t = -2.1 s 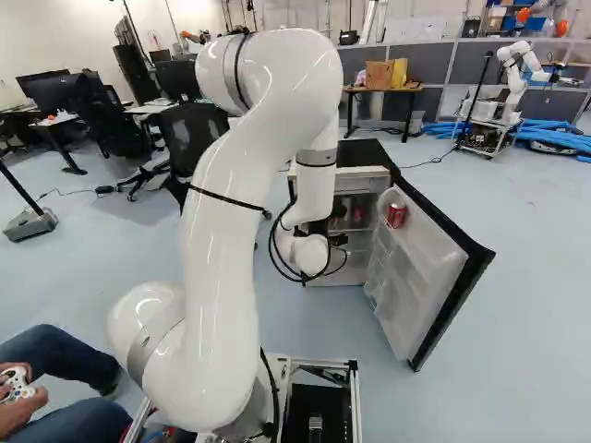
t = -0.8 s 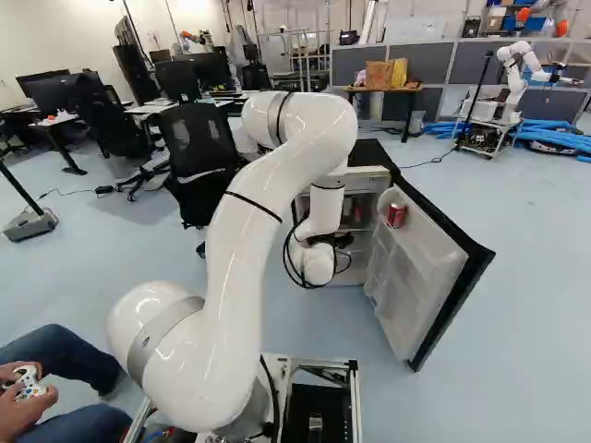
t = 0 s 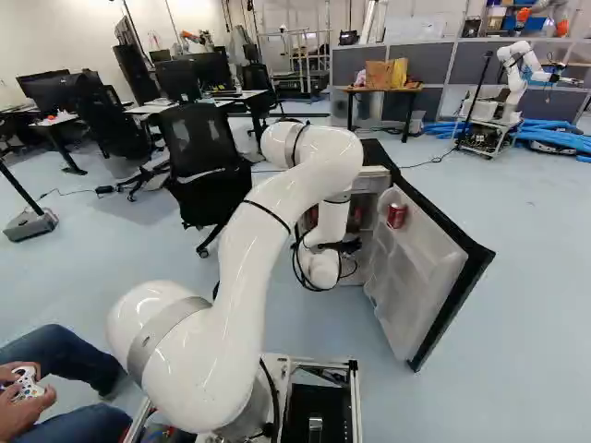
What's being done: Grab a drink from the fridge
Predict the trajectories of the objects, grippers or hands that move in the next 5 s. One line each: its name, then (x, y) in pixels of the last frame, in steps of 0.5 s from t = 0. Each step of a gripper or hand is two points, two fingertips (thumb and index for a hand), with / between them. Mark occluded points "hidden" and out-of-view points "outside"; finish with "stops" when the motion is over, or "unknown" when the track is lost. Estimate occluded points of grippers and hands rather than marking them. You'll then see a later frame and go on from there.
robot gripper: (332, 239)/(358, 240) (337, 239)/(363, 239) (342, 236)/(367, 237) (343, 234)/(368, 235) (345, 231)/(369, 232) (346, 229)/(370, 230) stops

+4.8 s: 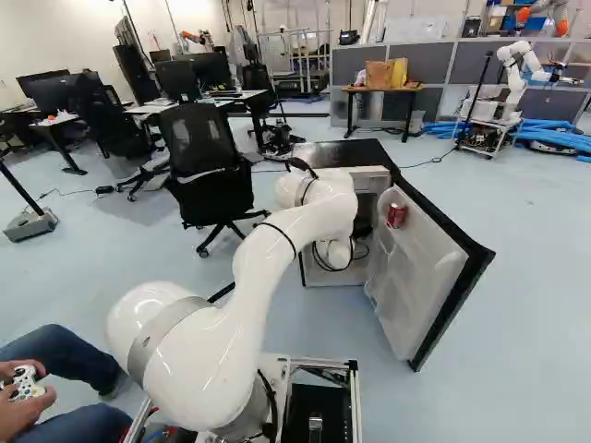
human hand on the left: (14, 372)/(43, 374) (22, 370)/(42, 375) (19, 372)/(41, 375) (17, 375)/(40, 375) (17, 375)/(40, 375) (16, 375)/(40, 375) (14, 376)/(40, 375) (12, 379)/(40, 375) (9, 381)/(39, 375) stops

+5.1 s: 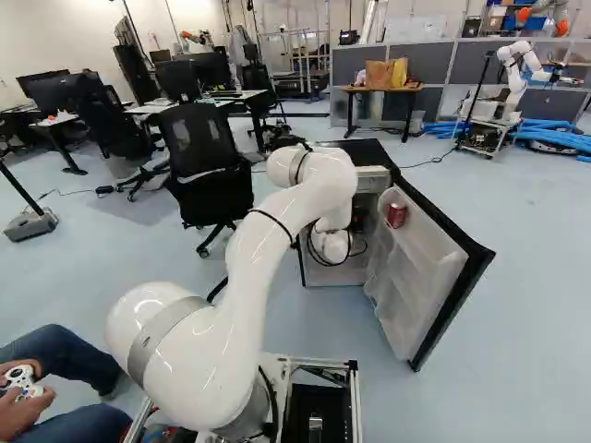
red soda can: (353, 218) (351, 219) (346, 217) (341, 216) (337, 214) (337, 208) (337, 201) (336, 193) (336, 184) (335, 174) (336, 164)
robot gripper: (346, 221)/(359, 221) (344, 221)/(357, 222) (339, 220)/(353, 221) (334, 219)/(348, 220) (330, 217)/(344, 218) (329, 211)/(345, 212) (328, 203)/(345, 204) (328, 196)/(344, 197) (327, 187)/(344, 188) (327, 177)/(345, 178) (327, 167)/(345, 168)

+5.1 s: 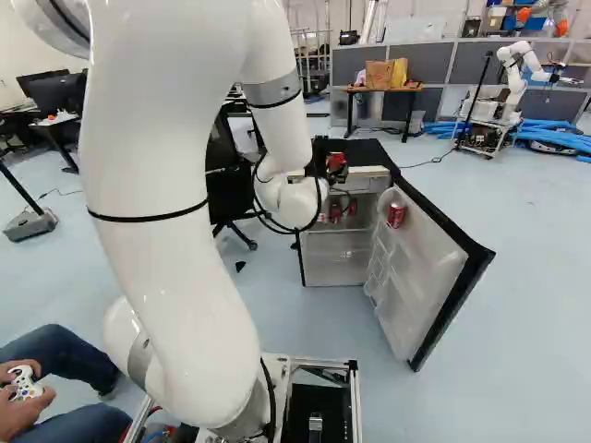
red soda can: (336, 162) (336, 156) stops
robot gripper: (327, 165)/(345, 166) (327, 159)/(345, 160) (328, 157)/(344, 158) (328, 155)/(344, 156) (328, 153)/(344, 154) (328, 152)/(344, 152) (328, 151)/(344, 151) (325, 152)/(346, 152) (319, 153)/(353, 153) (317, 156)/(353, 156) (318, 159)/(356, 160)
human hand on the left: (15, 376)/(39, 375) (15, 376)/(39, 375) (16, 376)/(39, 375) (16, 376)/(39, 375) (16, 376)/(39, 375) (15, 376)/(39, 375) (15, 377)/(39, 375) (11, 379)/(39, 375) (8, 381)/(39, 375) (5, 384)/(39, 375) (4, 384)/(39, 375)
human hand on the right: (14, 387)/(48, 387) (14, 387)/(48, 387) (14, 387)/(48, 387) (14, 387)/(48, 387) (14, 387)/(48, 387) (14, 387)/(48, 387) (15, 387)/(48, 387) (26, 394)/(49, 387) (24, 391)/(49, 387) (23, 387)/(49, 386) (20, 387)/(48, 386)

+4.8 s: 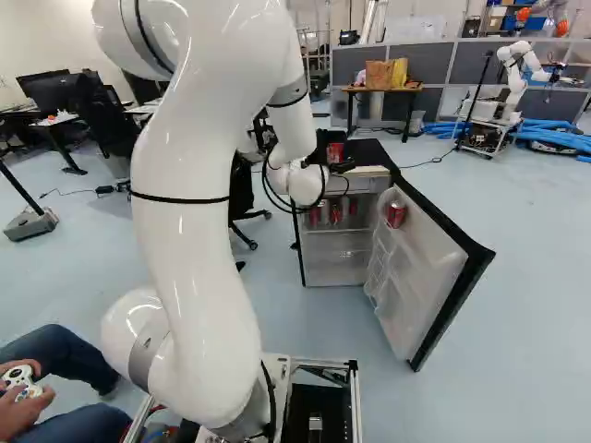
robot gripper: (315, 159)/(352, 160) (321, 159)/(361, 160) (333, 164)/(375, 167) (346, 171)/(390, 181) (359, 175)/(405, 188) (372, 175)/(420, 190) (386, 175)/(435, 192) (399, 176)/(451, 191) (412, 179)/(464, 197) (424, 185)/(476, 205) (435, 185)/(479, 215)
human hand on the right: (23, 387)/(48, 386) (15, 389)/(47, 386) stops

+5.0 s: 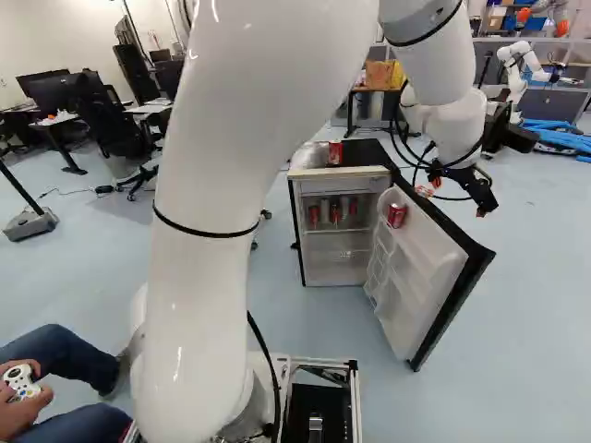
black mini fridge door with white lining: (423, 269) (423, 269) (423, 269) (423, 269) (423, 269) (423, 269) (422, 270) (417, 271) (413, 272) (403, 272) (390, 272)
robot gripper: (435, 185)/(479, 215) (443, 186)/(477, 221) (447, 188)/(479, 225) (446, 194)/(477, 233) (443, 197)/(473, 236) (440, 197)/(470, 235) (436, 197)/(467, 235) (430, 197)/(461, 235) (424, 197)/(454, 235) (417, 197)/(447, 235) (409, 197)/(439, 234)

